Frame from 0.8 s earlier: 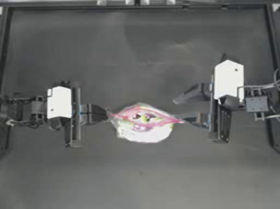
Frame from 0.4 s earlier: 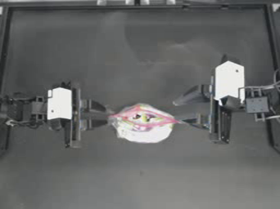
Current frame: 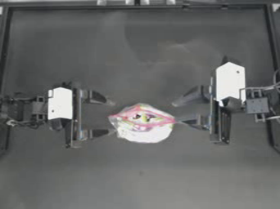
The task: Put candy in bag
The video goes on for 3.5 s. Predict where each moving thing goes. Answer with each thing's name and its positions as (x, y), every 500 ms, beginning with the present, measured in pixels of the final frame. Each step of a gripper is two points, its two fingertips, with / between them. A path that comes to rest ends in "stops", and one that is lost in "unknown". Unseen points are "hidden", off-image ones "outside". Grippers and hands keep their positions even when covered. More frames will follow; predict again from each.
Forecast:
left gripper: (115, 104)/(116, 130) (108, 102)/(109, 129) (96, 97)/(96, 124) (83, 96)/(83, 121) (72, 96)/(72, 120) (63, 95)/(63, 119) (57, 95)/(56, 118) (55, 95)/(54, 118)
right gripper: (172, 105)/(173, 120) (175, 105)/(177, 122) (183, 106)/(184, 123) (190, 103)/(190, 119) (196, 99)/(196, 115) (203, 96)/(204, 112) (211, 93)/(211, 110) (214, 92)/(215, 109)

